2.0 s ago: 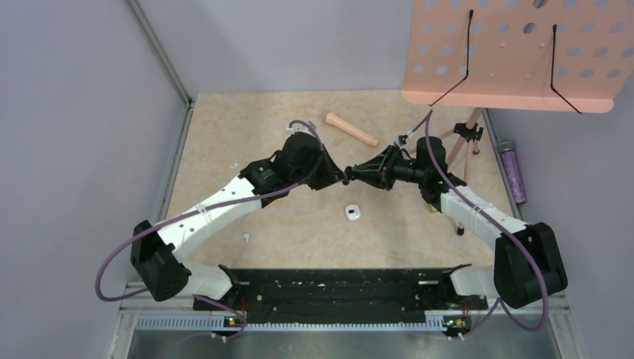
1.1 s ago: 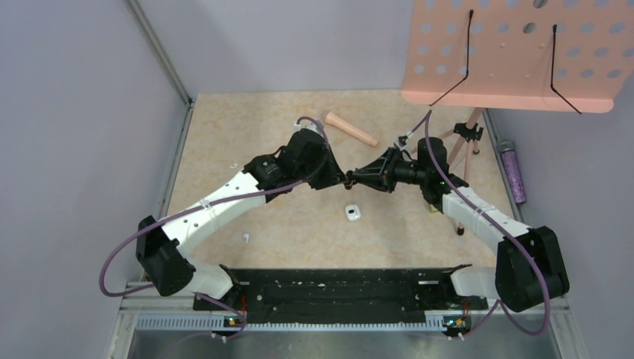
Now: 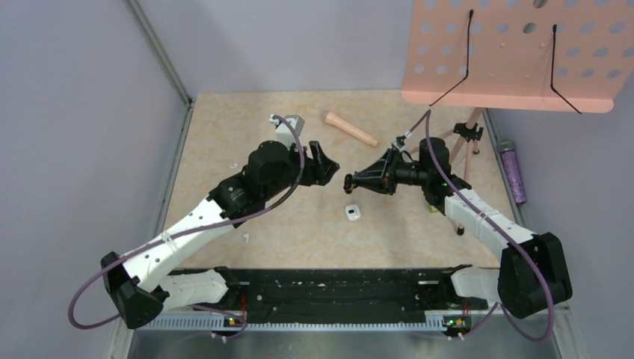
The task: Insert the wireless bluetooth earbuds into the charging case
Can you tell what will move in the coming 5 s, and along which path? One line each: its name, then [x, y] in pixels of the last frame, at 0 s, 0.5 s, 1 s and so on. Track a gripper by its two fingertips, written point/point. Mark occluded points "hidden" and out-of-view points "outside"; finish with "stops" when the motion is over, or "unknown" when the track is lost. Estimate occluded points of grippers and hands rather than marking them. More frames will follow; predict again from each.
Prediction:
black charging case: [349, 183] [348, 184] [348, 184] [348, 184] [350, 183] [349, 184] [351, 190] [352, 199] [351, 203] [351, 196] [351, 196]
robot's left gripper: [318, 163]/[338, 165] [323, 179]/[339, 197] [329, 177]/[344, 196] [328, 174]/[345, 190] [325, 171]/[343, 186] [322, 168]/[338, 179] [323, 163]/[336, 171] [322, 166]/[342, 176] [318, 172]/[333, 187] [336, 183]/[340, 208] [345, 191]/[347, 210]
robot's right gripper: [354, 178]/[355, 182] [353, 179]/[354, 182] [353, 178]/[354, 182] [353, 178]/[354, 182] [354, 176]/[355, 180] [354, 178]/[355, 182] [355, 186]/[356, 188] [356, 196]/[357, 197] [355, 197]/[356, 200] [356, 190]/[357, 194] [356, 190]/[357, 194]

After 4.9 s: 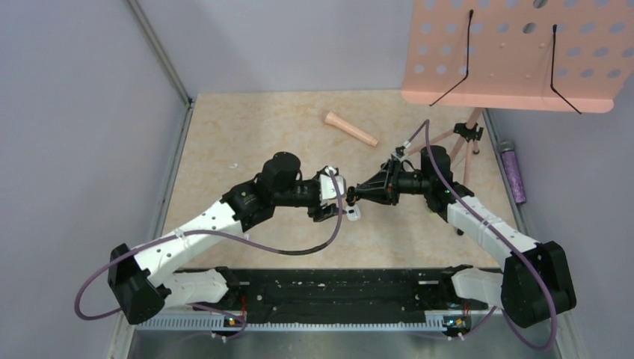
black charging case: [351, 196] [352, 196] [352, 196] [352, 196] [354, 199] [357, 203] [358, 205] [358, 208] [357, 209] [357, 209] [355, 215]
robot's left gripper: [345, 191]/[347, 211] [348, 193]/[350, 208] [350, 194]/[351, 203] [350, 197]/[351, 202] [351, 202]/[351, 205] [352, 207]/[352, 211] [352, 210]/[351, 213] stops
robot's right gripper: [356, 190]/[357, 194] [356, 190]/[357, 194] [356, 189]/[357, 193] [356, 189]/[357, 193] [356, 194]/[358, 198] [358, 200]/[359, 203] [358, 203]/[360, 206] [359, 205]/[361, 208] [359, 204]/[361, 207] [359, 204]/[361, 207] [360, 211]/[361, 213]

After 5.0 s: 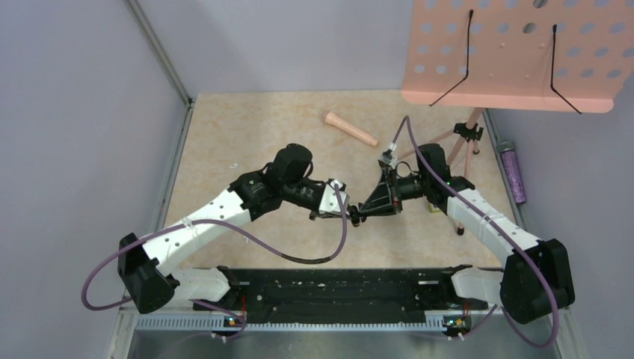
black charging case: [355, 215] [352, 219] [340, 208] [343, 219] [344, 218] stops
robot's left gripper: [354, 213]/[353, 217] [344, 214]/[343, 217] [339, 194]/[337, 197] [339, 196]/[337, 200] [341, 212]/[339, 215] [345, 218]/[342, 221] stops
robot's right gripper: [359, 211]/[360, 214] [356, 215]/[357, 217] [342, 206]/[343, 207] [345, 215]/[346, 216] stops

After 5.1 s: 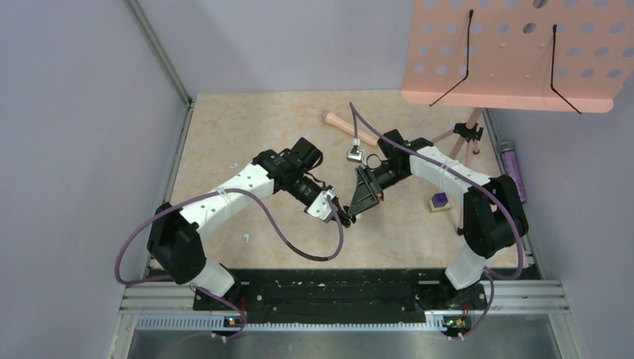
robot's left gripper: [346, 219]/[344, 222] [345, 220]/[343, 222] [348, 215]/[339, 228] [349, 212]/[331, 241] [347, 208]/[333, 238] [348, 189]/[340, 222] [320, 167]/[330, 200] [249, 165]/[277, 157] [243, 191]/[259, 181] [250, 190]/[261, 183] [252, 189]/[260, 183]

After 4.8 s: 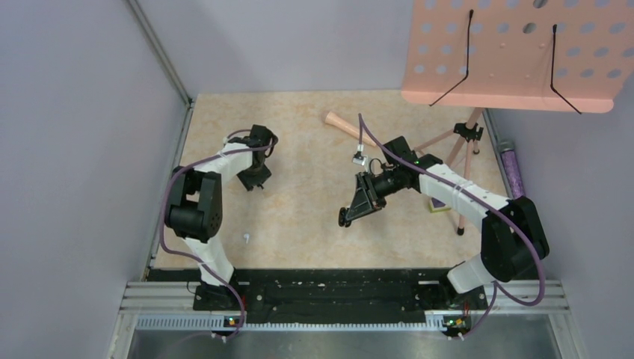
black charging case: [344, 217] [344, 218] [343, 219] [343, 219] [344, 220] [351, 230] stops
black earbud: [261, 185] [261, 185] [261, 185] [261, 185] [270, 189] [292, 201] [301, 205] stops
robot's left gripper: [251, 189]/[260, 183] [252, 188]/[259, 183] [255, 186]/[262, 182] [257, 185]/[261, 183] [264, 188]/[267, 186] [290, 199]/[292, 197] [292, 206]/[302, 200] [294, 198]/[303, 194] [296, 203]/[303, 200] [298, 202]/[302, 201] [294, 203]/[314, 200]
robot's right gripper: [347, 219]/[349, 219] [346, 219]/[349, 219] [346, 220]/[348, 220] [346, 220]/[348, 220] [346, 220]/[348, 220] [354, 234]/[357, 234] stops

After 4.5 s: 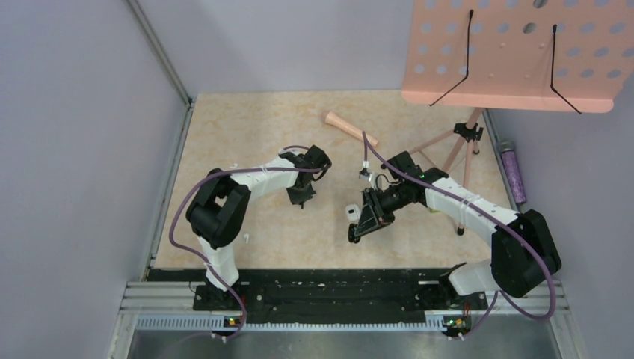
black charging case: [354, 233] [354, 233] [354, 233] [354, 233] [354, 233] [351, 228] [336, 200] [327, 185] [323, 185] [327, 207] [332, 215]
black earbud: [301, 205] [301, 205] [301, 205] [301, 206] [301, 206] [304, 196] hidden hidden hidden [318, 178] [325, 182]
robot's left gripper: [298, 202]/[302, 201] [295, 203]/[314, 200] [296, 204]/[309, 205] [296, 203]/[305, 204] [299, 204]/[302, 204] [302, 188]/[306, 188] [305, 171]/[309, 170] [307, 172]/[310, 170] [311, 167]/[314, 165] [307, 169]/[310, 168] [325, 176]/[327, 177]
robot's right gripper: [356, 234]/[358, 234] [356, 234]/[358, 234] [356, 234]/[358, 234] [356, 234]/[358, 234] [356, 234]/[358, 234] [356, 234]/[358, 234] [339, 205]/[342, 205] [329, 186]/[330, 188] [327, 185]/[327, 186] [330, 211]/[331, 213] [337, 213]/[338, 215]

